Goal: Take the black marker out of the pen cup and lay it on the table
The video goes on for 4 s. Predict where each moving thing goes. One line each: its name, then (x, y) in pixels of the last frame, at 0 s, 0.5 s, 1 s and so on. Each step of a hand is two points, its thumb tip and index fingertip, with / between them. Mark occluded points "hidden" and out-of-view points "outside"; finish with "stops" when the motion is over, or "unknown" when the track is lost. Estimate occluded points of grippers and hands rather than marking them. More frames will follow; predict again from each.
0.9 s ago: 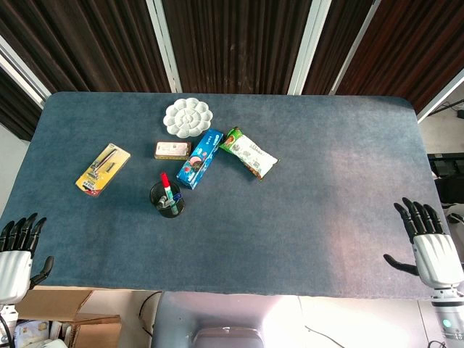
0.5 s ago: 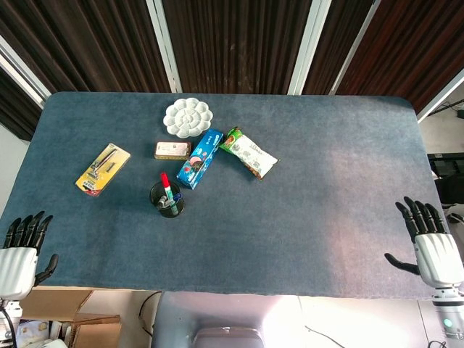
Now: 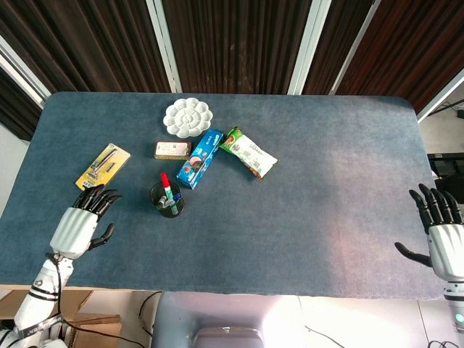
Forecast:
white marker with black cap: (163, 202) (163, 202) (163, 202) (164, 201) (162, 194) (189, 197) hidden (215, 211) (214, 212)
left robot hand: (112, 224)/(121, 196) (148, 215)/(151, 198) (161, 209)/(162, 200) (160, 207)/(161, 201) (153, 204)/(156, 199) (184, 203)/(185, 194) (211, 219)/(215, 208) (181, 212)/(189, 178) (59, 228)/(57, 198)
right robot hand: (396, 244)/(410, 191) (398, 246)/(412, 193) (399, 248)/(413, 195) (400, 248)/(415, 195) (400, 248)/(416, 195) (401, 248)/(417, 195) (401, 248)/(418, 196) (402, 249)/(418, 196) (386, 254)/(399, 202)

